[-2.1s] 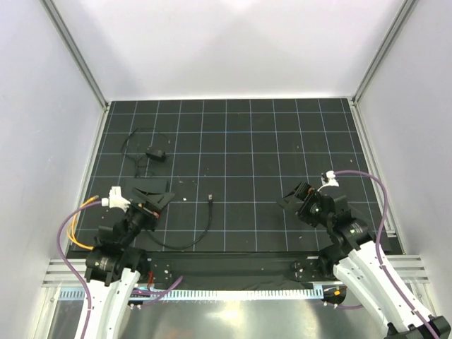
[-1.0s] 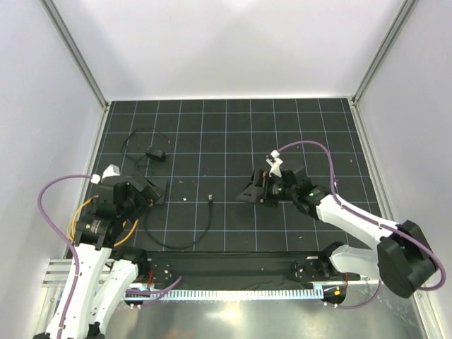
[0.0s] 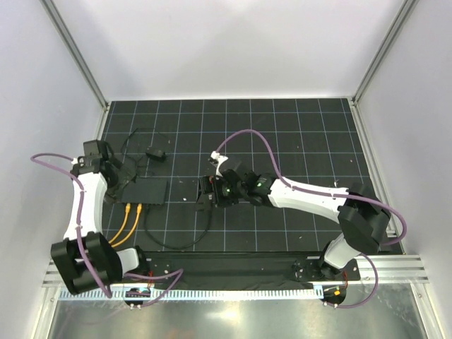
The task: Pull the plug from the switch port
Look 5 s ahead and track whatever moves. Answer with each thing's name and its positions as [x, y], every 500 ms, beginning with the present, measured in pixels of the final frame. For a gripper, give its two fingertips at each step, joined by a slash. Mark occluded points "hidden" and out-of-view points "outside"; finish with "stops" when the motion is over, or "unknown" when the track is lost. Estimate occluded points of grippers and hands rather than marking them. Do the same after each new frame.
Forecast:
black network switch: [144, 191] [144, 191] [144, 191] [145, 190] [151, 189] [157, 187] stops
black ethernet cable: [181, 227] [181, 227] [181, 227] [182, 227] [187, 227] [193, 227] stops
yellow ethernet cable: [104, 227] [104, 227] [104, 227] [105, 227] [110, 226] [116, 224] stops
yellow ethernet cable: [97, 226] [97, 226] [97, 226] [99, 226] [104, 224] [109, 222] stops
robot's left gripper: [118, 198]/[132, 182] [115, 198]/[130, 184] [117, 198]/[133, 187] [121, 198]/[135, 187] [130, 194]/[139, 186] [137, 190]/[146, 182] [129, 186]/[140, 174] [131, 185]/[141, 175] [144, 185]/[154, 176] [140, 180]/[151, 172] [140, 183]/[151, 175]
robot's right gripper: [196, 207]/[216, 203] [203, 215]/[221, 206] [195, 210]/[212, 199] [174, 200]/[191, 196] [164, 197]/[179, 196] [167, 190]/[182, 190] [173, 188]/[186, 187] [176, 192]/[189, 191] [177, 193]/[191, 195] [172, 184]/[184, 186] [171, 181]/[185, 180]

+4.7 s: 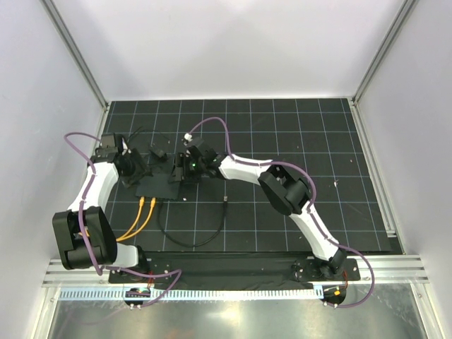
robot's left gripper: [140, 182]/[151, 174] [141, 183]/[151, 175] [141, 182]/[151, 175] [143, 182]/[152, 176] [145, 185]/[155, 179] [148, 190]/[156, 186] [149, 192]/[157, 188] [149, 193]/[156, 189] stops
robot's right gripper: [169, 182]/[182, 183] [175, 183]/[196, 179] [174, 189]/[195, 185] [173, 195]/[190, 197] [157, 191]/[166, 196] [163, 199]/[168, 202] [163, 201]/[168, 205] [162, 200]/[167, 204] [161, 199]/[164, 202] stops

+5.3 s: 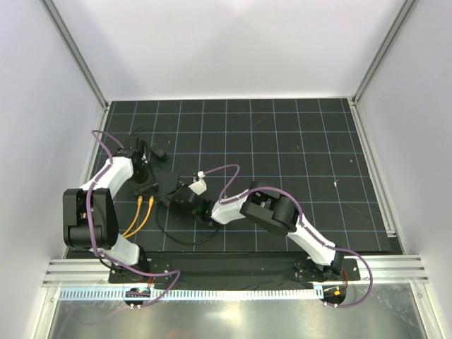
black ethernet cable: [192, 225] [192, 225] [194, 225] [213, 226] [237, 204] [272, 163] [282, 151] stops
robot's left gripper: [149, 194]/[155, 191] [153, 195]/[160, 192] [155, 195]/[162, 192] [154, 188]/[161, 185] [154, 187]/[161, 184] [153, 186]/[161, 182] [153, 186]/[161, 182] [150, 183]/[158, 179] [138, 175]/[146, 171] [128, 179]/[138, 173] [129, 181]/[139, 174]
robot's right gripper: [162, 198]/[163, 199] [161, 198]/[162, 199] [163, 203]/[164, 203] [180, 207]/[182, 208] [205, 177]/[207, 178] [247, 130]/[248, 131] [265, 120]/[266, 121] [264, 119]/[272, 126] [199, 157]/[209, 158] [163, 184]/[172, 186] [152, 190]/[161, 192]

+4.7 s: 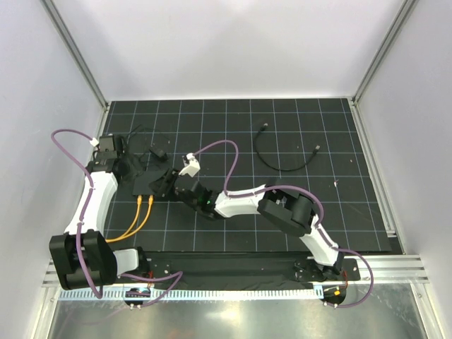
robot's left gripper: [127, 180]/[138, 173] [132, 182]/[141, 176] [137, 186]/[144, 182] [134, 182]/[142, 178] [137, 181]/[143, 178] [140, 181]/[144, 179] [143, 183]/[147, 181] [144, 185]/[147, 184] stops
robot's right gripper: [152, 184]/[161, 186] [152, 200]/[160, 202] [148, 199]/[155, 201] [149, 200]/[156, 203] [149, 197]/[156, 200] [151, 194]/[157, 198] [151, 194]/[156, 198] [151, 194]/[156, 197] [150, 194]/[154, 197] stops

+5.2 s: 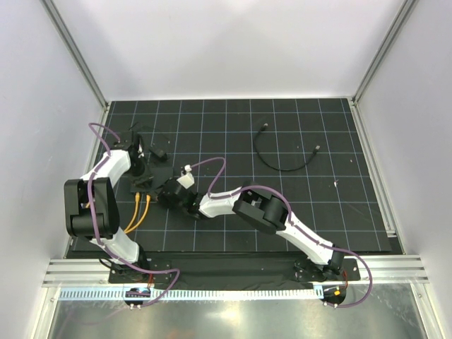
yellow ethernet cable: [112, 218] [112, 218] [111, 223] [118, 226] [130, 211] [144, 169] [158, 134] [177, 129] [228, 112] [249, 130] [264, 146]
robot's left gripper: [146, 186]/[149, 185] [147, 185]/[150, 184] [148, 184]/[151, 183] [142, 180]/[145, 179] [119, 172]/[128, 167] [98, 175]/[115, 163] [99, 176]/[116, 164] [100, 176]/[118, 164] [102, 176]/[120, 164] [105, 176]/[122, 164] [108, 175]/[125, 164]
robot's right gripper: [150, 194]/[152, 195] [150, 195]/[152, 197] [149, 202]/[150, 203] [160, 205]/[162, 206] [169, 179]/[171, 180] [161, 127]/[162, 128] [181, 95]/[182, 96] [207, 88]/[207, 89] [262, 83]/[263, 84] [281, 105]/[282, 106] [304, 134]/[305, 135]

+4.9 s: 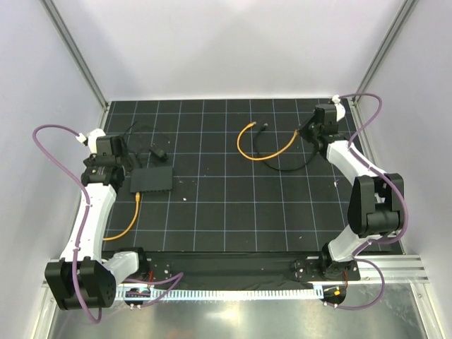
yellow ethernet cable: [263, 145] [269, 153] [273, 155] stops
robot's left gripper: [108, 175]/[125, 164] [108, 175]/[126, 164] [109, 175]/[126, 164] [111, 181]/[124, 171] [115, 178]/[126, 172] [120, 181]/[128, 177] [124, 182]/[128, 181] [127, 184]/[127, 184] [128, 183]/[128, 183] [133, 181]/[133, 181] [136, 181]/[137, 181]
robot's right gripper: [299, 128]/[301, 130] [306, 149]/[307, 150] [306, 153]/[315, 162] [225, 134]/[237, 139] [152, 190]/[161, 193] [138, 193]/[146, 196] [137, 196]/[144, 199] [139, 197]/[146, 200] [148, 190]/[154, 193] [148, 189]/[154, 193] [141, 196]/[147, 199]

